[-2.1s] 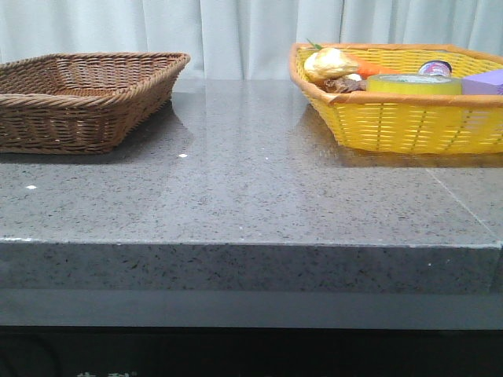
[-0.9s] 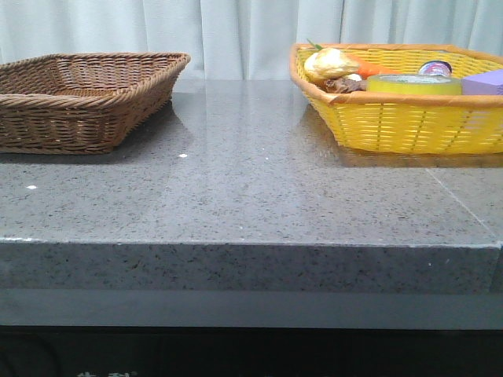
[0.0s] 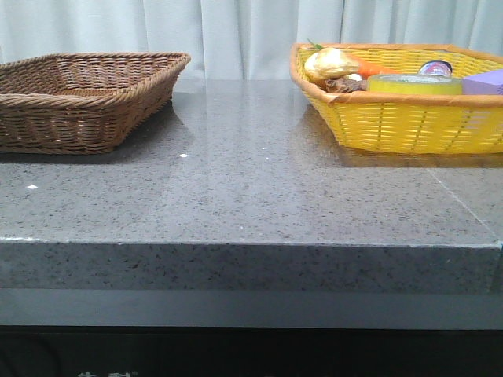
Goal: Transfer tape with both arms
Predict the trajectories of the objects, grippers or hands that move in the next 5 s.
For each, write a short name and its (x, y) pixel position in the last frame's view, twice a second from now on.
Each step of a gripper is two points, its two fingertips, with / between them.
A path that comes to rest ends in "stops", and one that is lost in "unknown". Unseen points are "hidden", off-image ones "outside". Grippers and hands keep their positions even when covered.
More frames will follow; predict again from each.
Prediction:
yellow tape roll: (414, 97) (414, 97) (414, 97) (414, 97) (414, 97) (414, 97) (414, 97) (385, 68) (336, 19) (253, 60) (213, 144)
robot's right gripper: outside outside outside outside (441, 16)/(485, 17) (368, 80)/(405, 78) (375, 89)/(390, 89) (383, 48)/(399, 47) outside (206, 50)/(226, 50) (162, 127)/(184, 122)

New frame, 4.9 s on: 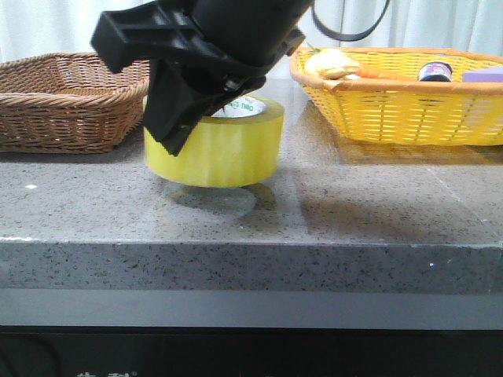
yellow tape roll: (214, 141) (209, 159) (210, 158) (210, 158) (210, 158) (210, 158) (210, 158) (210, 158) (210, 158) (210, 158) (213, 162)
robot's left gripper: outside outside outside outside outside outside outside outside (107, 121)/(167, 101) (141, 153)/(196, 137) (159, 145)/(180, 138)
robot's right gripper: (164, 124)/(186, 119) (159, 135)/(185, 130) (153, 30)/(178, 31) outside outside outside stops

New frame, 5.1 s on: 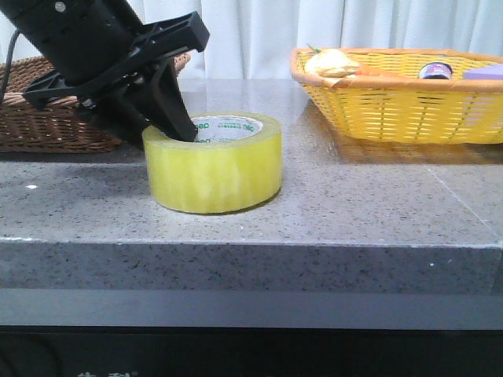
yellow tape roll: (213, 163) (221, 163) (247, 53) (138, 23) (67, 51) (66, 85) (67, 91) stops
robot's left gripper: (159, 145)/(180, 139) (166, 145)/(187, 138) (188, 46)/(208, 38) outside (10, 37)/(28, 34) (13, 64)/(39, 60) (10, 12)/(12, 11) outside outside stops

